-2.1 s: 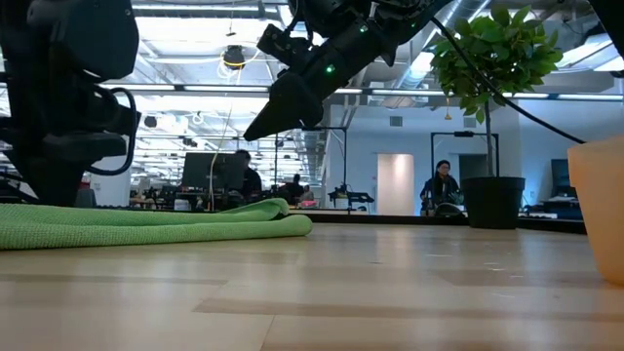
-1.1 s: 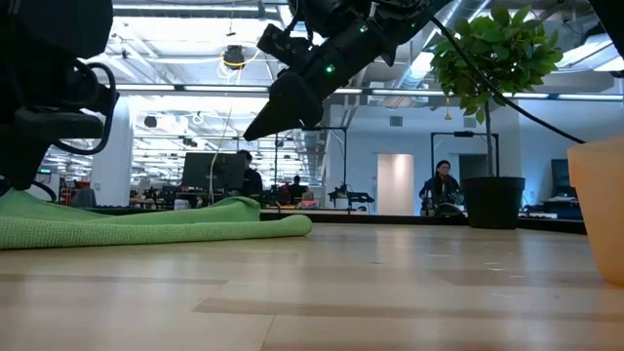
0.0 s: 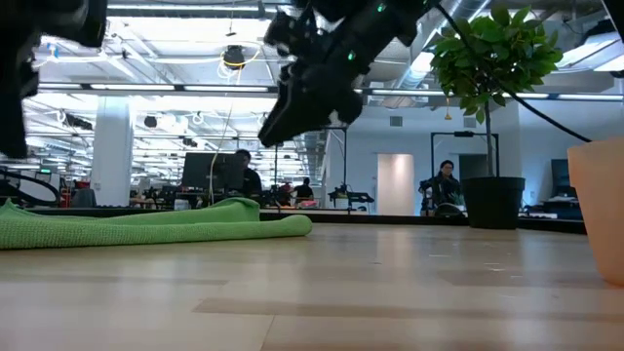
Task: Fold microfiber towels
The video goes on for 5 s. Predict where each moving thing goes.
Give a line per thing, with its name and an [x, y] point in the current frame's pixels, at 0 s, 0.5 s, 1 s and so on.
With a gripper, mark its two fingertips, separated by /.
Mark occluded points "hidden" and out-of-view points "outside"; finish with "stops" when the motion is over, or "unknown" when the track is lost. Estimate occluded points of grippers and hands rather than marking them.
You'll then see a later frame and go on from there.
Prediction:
green microfiber towel: [122, 225] [122, 225] [122, 225] [132, 217] [180, 217] [220, 215] [242, 216] [259, 216] [261, 221] stops
robot's left gripper: [21, 160]/[19, 151] outside outside [35, 193]/[35, 193] [170, 194]/[170, 194] [246, 187]/[246, 187] [285, 175]/[285, 175] [294, 177]/[294, 179] [264, 171]/[258, 177] [244, 199]/[231, 205] [239, 198]/[229, 205]
robot's right gripper: [266, 144]/[263, 136] [257, 122]/[251, 117] [257, 116]/[252, 115] [290, 141]/[280, 137] [329, 158]/[320, 149] [337, 131]/[330, 125] [344, 138]/[338, 133] [345, 138]/[339, 133] [347, 135]/[340, 129] [346, 115]/[337, 111] [340, 122]/[325, 117]

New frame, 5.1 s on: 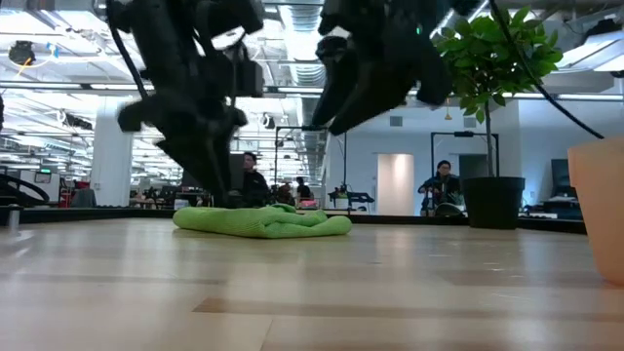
green microfiber towel: [261, 221] [261, 221] [261, 221] [267, 221] [311, 216] [392, 189] [479, 160] [535, 140] [591, 121] [622, 109] [622, 109]
robot's left gripper: [230, 191]/[220, 196] [212, 117]/[203, 115] [206, 110]/[197, 106] [206, 110]/[198, 106] [208, 109]/[200, 105] [216, 100]/[208, 93] [244, 65]/[239, 53] [295, 72]/[290, 62] [330, 49]/[327, 37] [334, 40]/[330, 26] [334, 39]/[330, 26]
robot's right gripper: [335, 132]/[317, 123] [297, 209]/[279, 189] [289, 236]/[273, 213] [294, 236]/[288, 225] [335, 216]/[334, 215] [397, 145]/[396, 145] [512, 79]/[511, 79] outside outside outside outside

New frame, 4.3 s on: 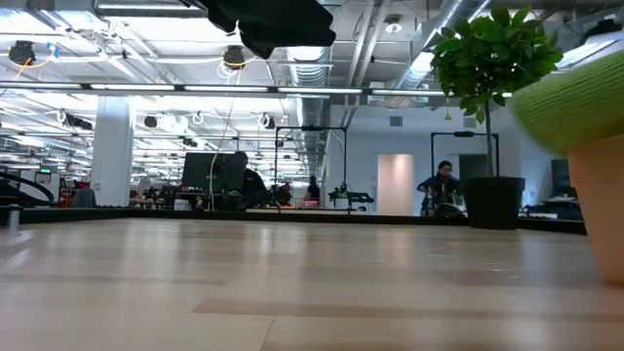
robot's left gripper: [334, 39]/[330, 26] [334, 40]/[330, 27] [334, 39]/[330, 25] [331, 33]/[328, 18] outside outside outside [168, 33]/[168, 33] [158, 52]/[158, 52] [159, 73]/[159, 73] [159, 88]/[159, 88]
robot's right gripper: outside outside outside outside outside outside outside outside [551, 6]/[550, 7] [547, 38]/[546, 39] [544, 56]/[539, 58]

